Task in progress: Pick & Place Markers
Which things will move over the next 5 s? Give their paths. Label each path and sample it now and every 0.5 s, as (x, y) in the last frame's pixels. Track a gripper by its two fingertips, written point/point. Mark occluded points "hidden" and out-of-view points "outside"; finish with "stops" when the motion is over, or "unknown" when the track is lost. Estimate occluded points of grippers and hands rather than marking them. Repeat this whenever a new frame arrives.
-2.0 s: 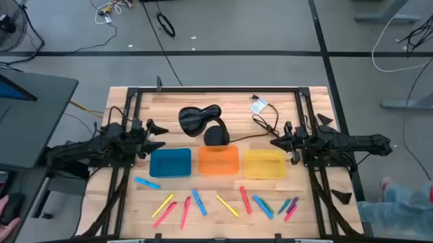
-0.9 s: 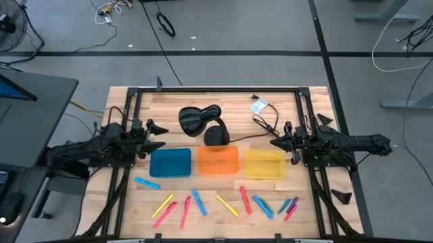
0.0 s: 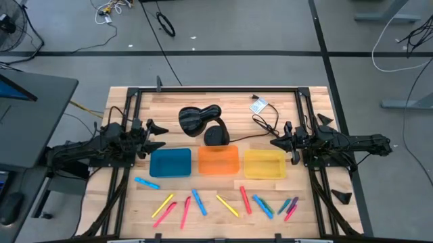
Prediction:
robot's right gripper: (270, 143)/(270, 142) (270, 143)/(270, 142) (270, 143)/(270, 142) (270, 143)/(270, 142) (270, 143)/(270, 142) (272, 141)/(271, 140) (272, 141)/(272, 140) (280, 130)/(280, 127) (283, 121)/(283, 116) (285, 133)/(286, 128) (284, 143)/(287, 140)

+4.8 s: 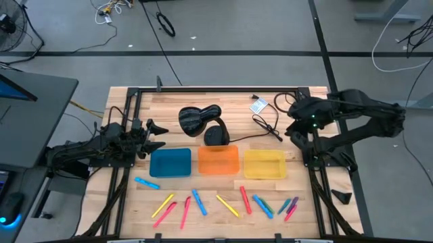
robot's right gripper: (285, 135)/(287, 132) (280, 149)/(283, 147) (275, 160)/(278, 159) (275, 171)/(276, 169) (272, 179)/(272, 178) (266, 181)/(266, 180) (268, 181)/(269, 179) (263, 186)/(270, 177) (261, 189)/(269, 178) (259, 192)/(268, 182) (255, 196)/(264, 186)

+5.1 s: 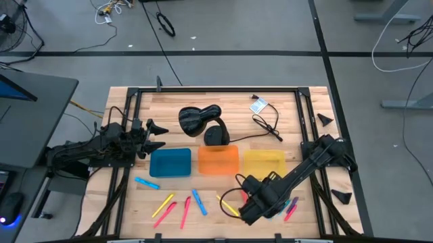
blue marker: (262, 207) (262, 207) (262, 207) (262, 207) (264, 206) (265, 205) (267, 205) (271, 203) (275, 200) (277, 198) hidden
green marker: hidden hidden (267, 206) (267, 206) hidden hidden hidden hidden hidden hidden (273, 198)
robot's right gripper: (255, 197)/(263, 187) (256, 200)/(264, 190) (253, 202)/(260, 192) (253, 203)/(260, 194) (253, 203)/(257, 198) (254, 202)/(256, 199) (258, 201)/(259, 198) (261, 202)/(262, 199) (272, 200)/(272, 196) (268, 195)/(268, 191) (263, 186)/(262, 183)

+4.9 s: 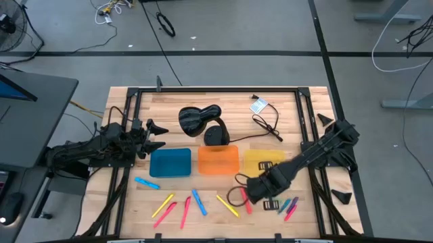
blue marker: hidden hidden hidden (262, 151) (262, 156) (263, 158) (262, 160) (262, 160) (262, 160) (262, 160) hidden
robot's right gripper: (264, 190)/(264, 186) (257, 170)/(257, 167) (254, 153)/(254, 150) (253, 154)/(253, 151) (253, 158)/(253, 155) (253, 161)/(253, 158) (254, 161)/(254, 158) (254, 163)/(254, 156) (254, 163)/(254, 156) (254, 165)/(256, 158) (259, 168)/(265, 165)

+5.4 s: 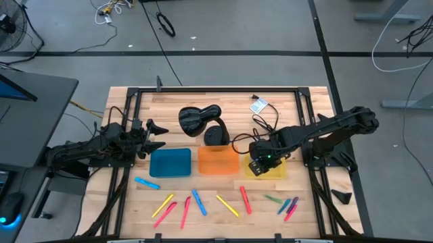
robot's right gripper: (261, 171)/(266, 168) (259, 174)/(265, 170) (252, 187)/(259, 183) (243, 195)/(251, 192) (243, 195)/(250, 192) (241, 196)/(249, 194) (240, 197)/(247, 195) (242, 195)/(249, 193) stops

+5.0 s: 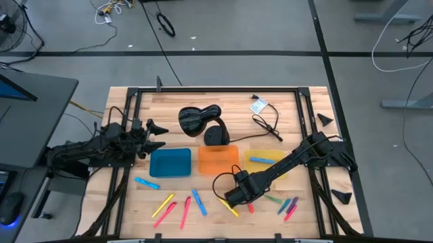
red marker: (248, 199) (248, 198) (248, 195) (252, 193) (260, 189) hidden hidden (262, 164) stops
robot's right gripper: (244, 194)/(246, 194) (243, 194)/(246, 193) (244, 192)/(246, 191) (246, 195)/(247, 193) (256, 191)/(256, 188) (259, 187)/(259, 184) (259, 175)/(259, 172) (256, 168)/(256, 165) (259, 164)/(259, 162) stops

